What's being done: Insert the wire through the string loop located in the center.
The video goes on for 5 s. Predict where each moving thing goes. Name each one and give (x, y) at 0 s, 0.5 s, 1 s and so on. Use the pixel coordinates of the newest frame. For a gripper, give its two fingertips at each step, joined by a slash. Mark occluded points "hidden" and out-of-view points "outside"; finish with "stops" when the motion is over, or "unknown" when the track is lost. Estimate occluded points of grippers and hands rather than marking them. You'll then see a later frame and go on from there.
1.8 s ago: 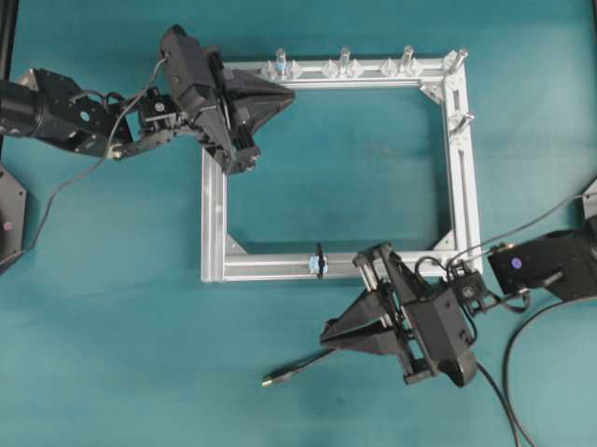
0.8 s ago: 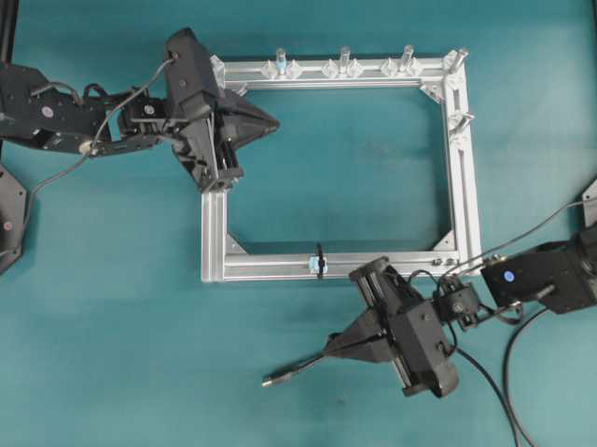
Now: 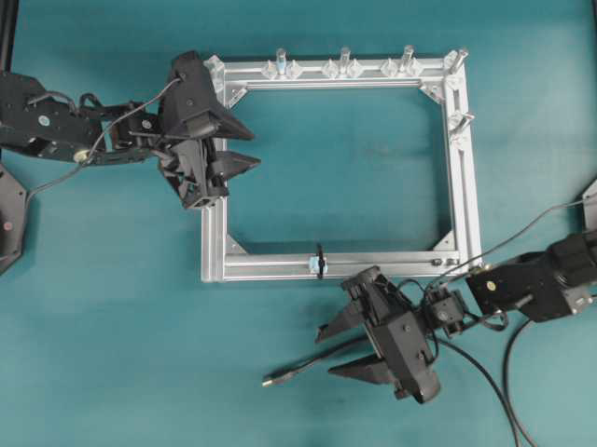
black USB cable: (455, 349) (459, 346) (457, 347) (457, 347) (469, 332) (479, 334) (487, 333) (501, 319) (508, 308) (513, 293) (516, 285)
robot's left gripper: (249, 131)/(259, 167) (249, 133)/(258, 169) (249, 133)/(258, 169) (249, 133)/(258, 169) (249, 133)/(258, 169) (251, 143)/(259, 180) (252, 147)/(260, 184) (252, 147)/(260, 184) (254, 155)/(261, 192) stops
robot's right gripper: (334, 383)/(317, 344) (334, 370)/(329, 359) (335, 366)/(331, 358) (334, 366)/(331, 358) (343, 353)/(339, 345) (355, 357)/(352, 348) (366, 352)/(364, 343) (389, 331)/(387, 322) (389, 302)/(389, 294) (401, 268)/(401, 260) (403, 264)/(403, 256)

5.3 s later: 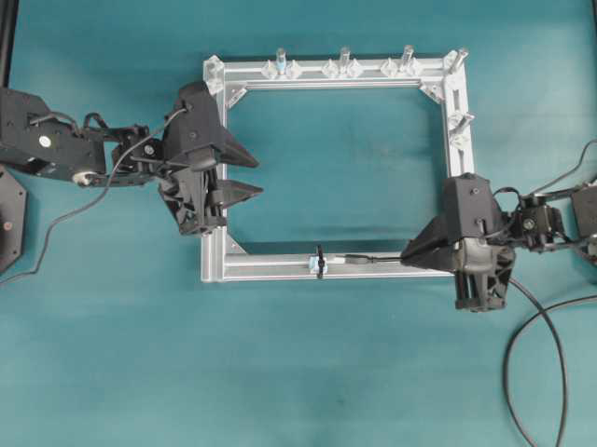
black USB cable: (516, 284) (516, 284) (516, 284) (486, 290) (460, 293) stops
robot's left gripper: (255, 159)/(261, 196) (256, 158)/(262, 196) (256, 158)/(263, 196) (258, 163)/(263, 201) (257, 167)/(262, 205) (258, 178)/(262, 216) (274, 208)/(272, 272) (275, 210)/(273, 275) (291, 220)/(289, 282) (297, 224)/(295, 283) (299, 247)/(299, 259)
robot's right gripper: (404, 264)/(404, 256) (404, 264)/(404, 256) (404, 264)/(404, 256) (367, 264)/(367, 256) (329, 261)/(329, 253) (329, 261)/(330, 253) (329, 261)/(329, 253) (329, 261)/(329, 253) (328, 257)/(329, 249) stops

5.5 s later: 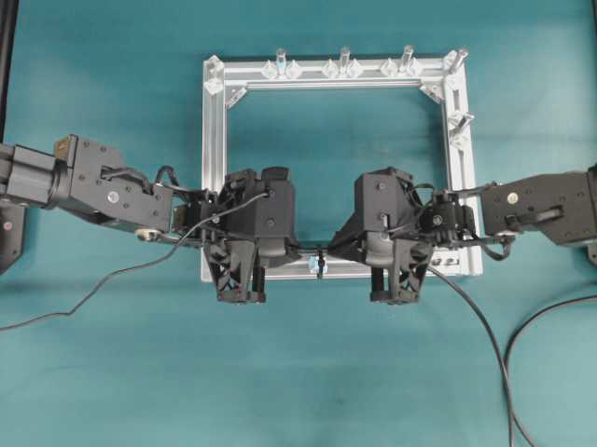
black USB cable: (457, 290) (457, 290) (454, 291) (447, 295) (427, 302) (410, 305) (400, 308) (393, 310) stops
robot's left gripper: (299, 247)/(298, 259) (298, 247)/(298, 260) (298, 247)/(297, 260) (289, 247)/(288, 260) (244, 241)/(243, 254) (210, 240)/(209, 253) (186, 236)/(184, 249) (184, 236)/(183, 249) (182, 228)/(182, 258) (180, 230)/(180, 267) (179, 226)/(177, 264)
robot's right gripper: (328, 255)/(328, 247) (326, 255)/(327, 247) (327, 273)/(330, 230) (337, 270)/(340, 228) (373, 266)/(375, 224) stops

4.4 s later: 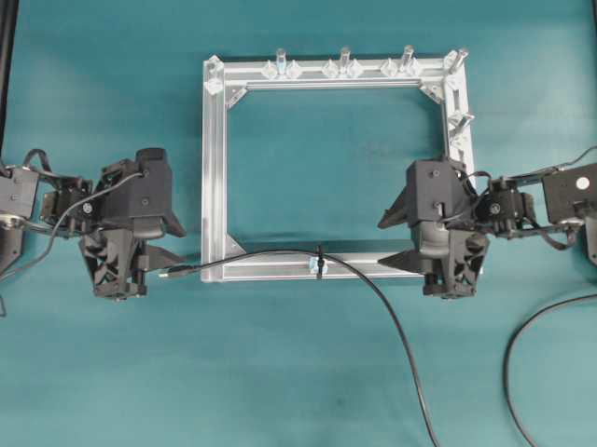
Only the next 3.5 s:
robot's left gripper: (180, 230)/(180, 267) (179, 228)/(177, 265) (191, 205)/(188, 247) (193, 189)/(188, 234) (157, 186)/(151, 230) (110, 183)/(103, 227) (102, 175)/(96, 218) (105, 174)/(99, 217)
robot's right gripper: (376, 266)/(379, 224) (376, 266)/(379, 224) (370, 264)/(371, 221) (382, 249)/(379, 203) (416, 246)/(412, 200) (486, 239)/(477, 194) (528, 224)/(521, 191) (523, 221)/(516, 188)

